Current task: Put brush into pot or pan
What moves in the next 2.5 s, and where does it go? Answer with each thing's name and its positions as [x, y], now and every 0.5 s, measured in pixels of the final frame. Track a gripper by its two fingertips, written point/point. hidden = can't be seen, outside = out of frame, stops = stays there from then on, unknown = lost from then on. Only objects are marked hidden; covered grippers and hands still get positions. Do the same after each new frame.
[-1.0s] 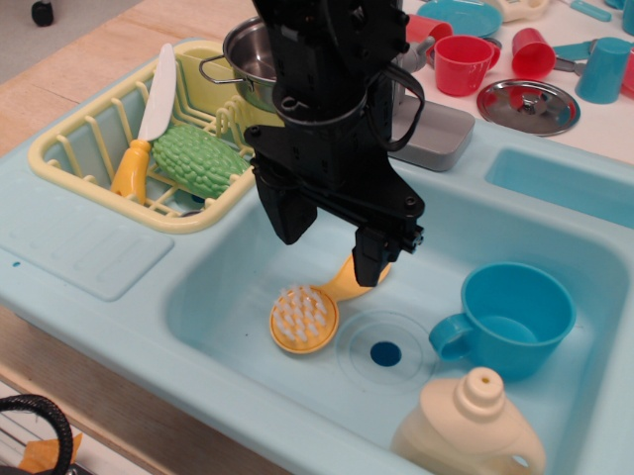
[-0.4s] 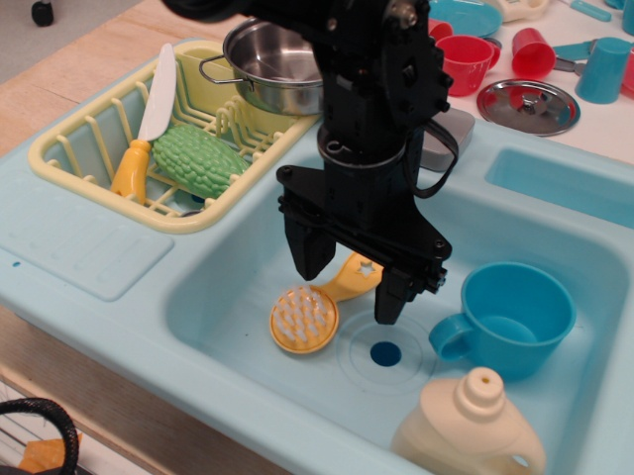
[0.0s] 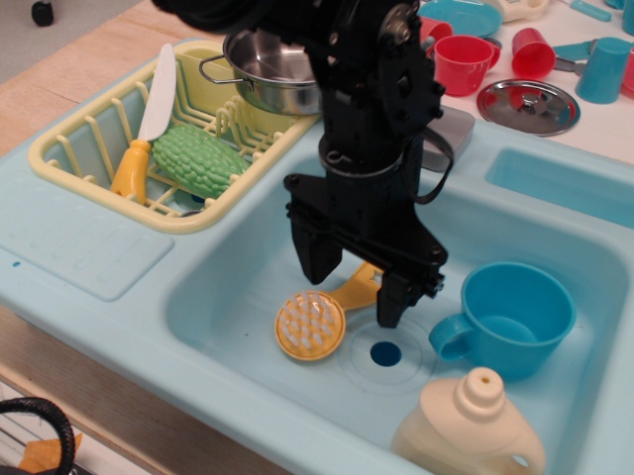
yellow scrub brush: [330, 310] [327, 309] [324, 308] [312, 294] [280, 220] [243, 129]
black gripper: [316, 283]/[388, 327] [307, 294]/[370, 332] [321, 297]/[356, 322] [316, 281]/[345, 305] [279, 206]/[314, 228] [237, 112]/[275, 132]

